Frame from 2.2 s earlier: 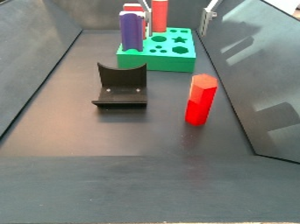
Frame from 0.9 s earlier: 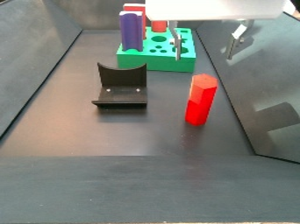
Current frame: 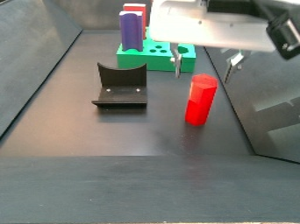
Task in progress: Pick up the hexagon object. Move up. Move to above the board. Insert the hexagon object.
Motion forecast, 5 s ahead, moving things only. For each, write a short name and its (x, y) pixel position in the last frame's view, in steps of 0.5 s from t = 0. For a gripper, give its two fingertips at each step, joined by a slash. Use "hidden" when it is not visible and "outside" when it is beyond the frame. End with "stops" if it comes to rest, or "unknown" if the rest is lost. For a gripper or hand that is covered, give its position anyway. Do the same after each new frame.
red hexagonal peg: (201, 100) (201, 100) (200, 100) (200, 99) (200, 95) (202, 77) (197, 51) (192, 24) (189, 10) hidden hidden
gripper: (180, 76)/(222, 80) (180, 91)/(221, 97) (189, 96)/(207, 99) (188, 96)/(207, 99) (189, 93)/(207, 97) (193, 74)/(213, 77) (186, 51)/(207, 52) (180, 16)/(204, 15) outside outside outside

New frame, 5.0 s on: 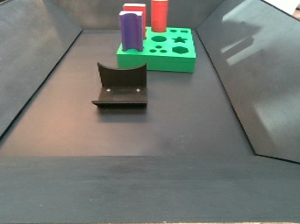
red hexagonal peg: hidden hidden hidden hidden hidden (176, 3) (178, 8) (182, 15) (183, 21) (183, 27) (183, 31)
gripper: outside outside outside outside outside outside outside (173, 6)/(188, 6) (176, 17)/(189, 16) (176, 23)/(189, 23) (176, 28)/(189, 28)

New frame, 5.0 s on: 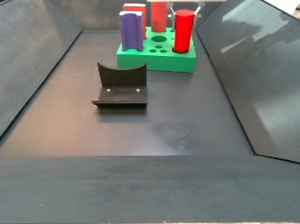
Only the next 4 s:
red hexagonal peg: (183, 31) (184, 32) (184, 32) (184, 32) (184, 32) (183, 32) (183, 34) (182, 39) (182, 43)
gripper: (176, 28)/(189, 28) (176, 30)/(189, 30) (176, 30)/(189, 30) (176, 30)/(189, 29) (176, 30)/(189, 29) (176, 30)/(188, 30) (175, 30)/(188, 30) (175, 36)/(188, 36) (175, 45)/(187, 45)

